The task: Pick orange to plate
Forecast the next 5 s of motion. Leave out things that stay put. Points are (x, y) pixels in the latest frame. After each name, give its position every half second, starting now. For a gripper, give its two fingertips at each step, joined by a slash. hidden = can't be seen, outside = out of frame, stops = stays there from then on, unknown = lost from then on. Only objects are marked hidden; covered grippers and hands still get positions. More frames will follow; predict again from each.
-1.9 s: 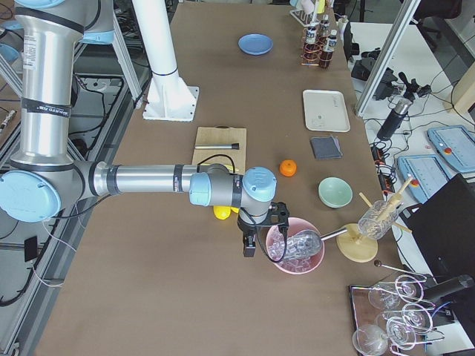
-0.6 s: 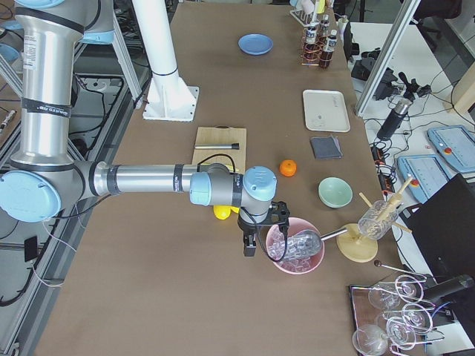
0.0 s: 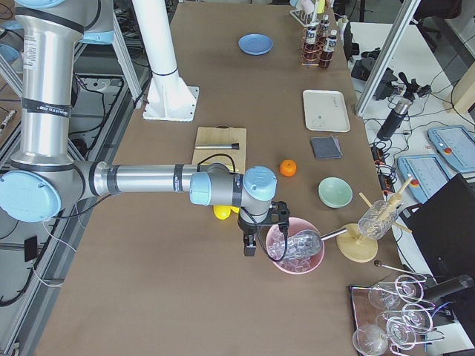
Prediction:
blue plate: (255, 44) (255, 44) (255, 44) (255, 44) (255, 44) (255, 44) (255, 44) (261, 44) (267, 45) (273, 45) (270, 65)
robot's left gripper: outside outside outside outside (275, 2)/(269, 7) (271, 27)/(266, 32) (262, 35)/(258, 39) (259, 37)/(256, 39) (261, 38)/(261, 38) (273, 39)/(273, 39) (275, 67)/(275, 67)
robot's right gripper: (246, 226)/(247, 252) (246, 226)/(247, 251) (248, 223)/(250, 248) (264, 202)/(269, 226) (272, 173)/(276, 193) (273, 155)/(275, 173) stops

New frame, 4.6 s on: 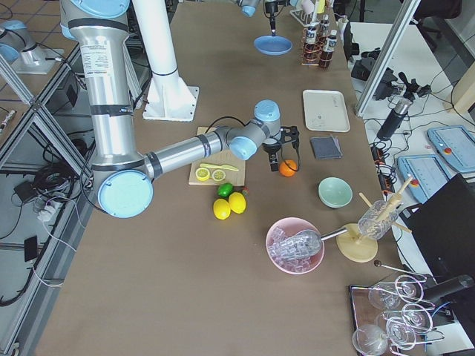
blue plate: (273, 45) (270, 67) (267, 89) (265, 101) stops
orange: (288, 168) (288, 168) (288, 168) (288, 168) (288, 168) (288, 168) (288, 168) (288, 168) (288, 162) (289, 152) (289, 142)
robot's left gripper: (274, 41)/(274, 41) (274, 71)/(274, 71) (267, 88)/(267, 88) (264, 88)/(264, 90) (274, 66)/(274, 70) (279, 40)/(279, 45) (273, 23)/(272, 29) (271, 15)/(269, 20) stops
robot's right gripper: (273, 152)/(275, 170) (274, 153)/(276, 171) (274, 154)/(276, 171) (274, 153)/(276, 171) (277, 151)/(279, 168) (280, 152)/(282, 169) (284, 153)/(286, 169) (287, 158)/(289, 174) (284, 161)/(285, 176) (284, 161)/(285, 173) (286, 138)/(285, 149)

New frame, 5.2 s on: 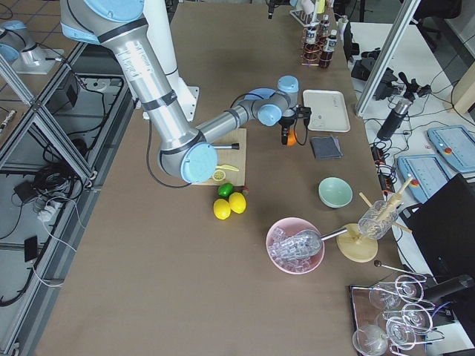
orange: (289, 137) (279, 123) (268, 108) (263, 101) stops
robot's left gripper: (270, 14)/(268, 20) (270, 14)/(268, 20) (269, 12)/(267, 18) (268, 12)/(267, 17) (268, 8)/(267, 13) outside/(266, 5) outside stops
robot's right gripper: (282, 121)/(279, 131) (267, 101)/(262, 109) (262, 99)/(257, 106) (262, 97)/(257, 105) (270, 94)/(265, 105) (280, 117)/(279, 130) (282, 162)/(288, 180) (264, 217)/(269, 241) (251, 240)/(252, 268) stops

